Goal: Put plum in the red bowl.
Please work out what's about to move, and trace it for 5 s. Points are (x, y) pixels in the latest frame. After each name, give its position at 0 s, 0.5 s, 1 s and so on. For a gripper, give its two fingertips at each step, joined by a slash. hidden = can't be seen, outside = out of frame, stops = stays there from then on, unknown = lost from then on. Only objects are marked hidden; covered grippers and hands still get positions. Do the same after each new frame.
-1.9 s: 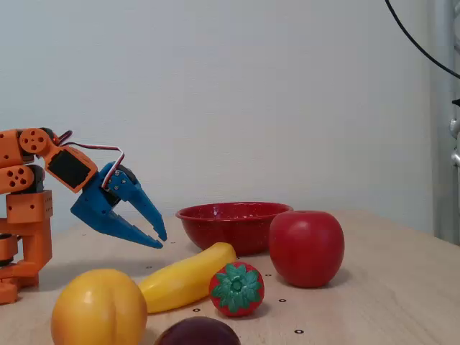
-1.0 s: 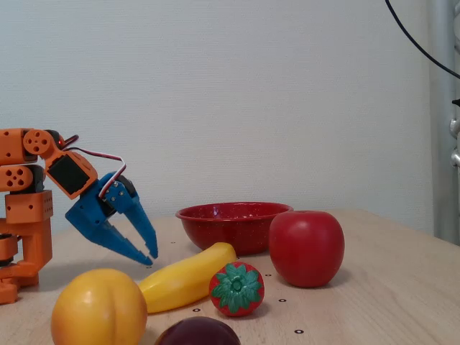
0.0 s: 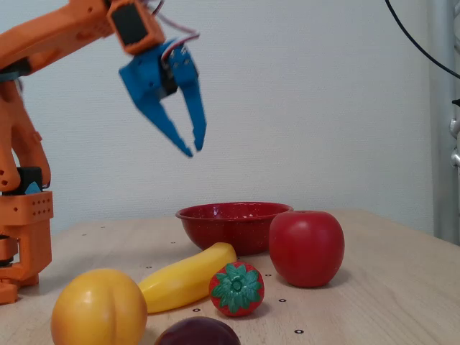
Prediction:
blue robot gripper: (191, 156)/(199, 149) (198, 139)/(206, 131) (146, 194)/(176, 183) (112, 268)/(268, 194) (100, 296)/(269, 231) (87, 323)/(270, 267) (78, 344)/(271, 314) (105, 344)/(296, 323) (118, 344)/(314, 326) (121, 344)/(315, 330) (123, 344)/(301, 340)

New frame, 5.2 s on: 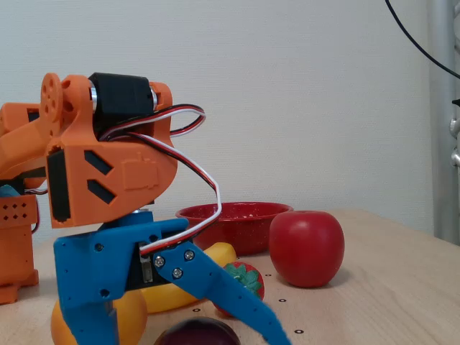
dark purple plum: (198, 344) (195, 344) (207, 301) (219, 258) (225, 178) (226, 74) (218, 95) (226, 147) (235, 199) (211, 224) (217, 225)
blue robot gripper: (123, 344)/(291, 344) (124, 344)/(273, 344) (148, 318)/(280, 306) (173, 291)/(287, 267) (196, 216)/(280, 180) (218, 108)/(264, 60) (213, 117)/(249, 72) (218, 155)/(256, 113) (222, 192)/(263, 154) (230, 183)/(249, 172) (207, 168)/(213, 161)

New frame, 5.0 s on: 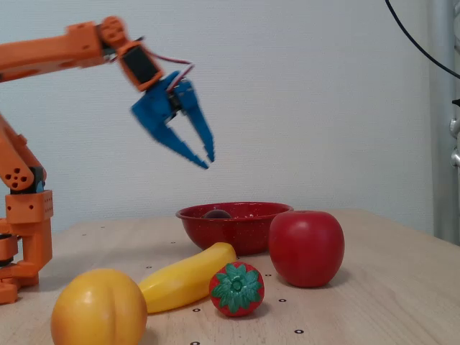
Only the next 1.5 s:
blue robot gripper: (207, 168)/(213, 161) (156, 237)/(160, 230) (160, 251)/(165, 243) (161, 250)/(165, 242)

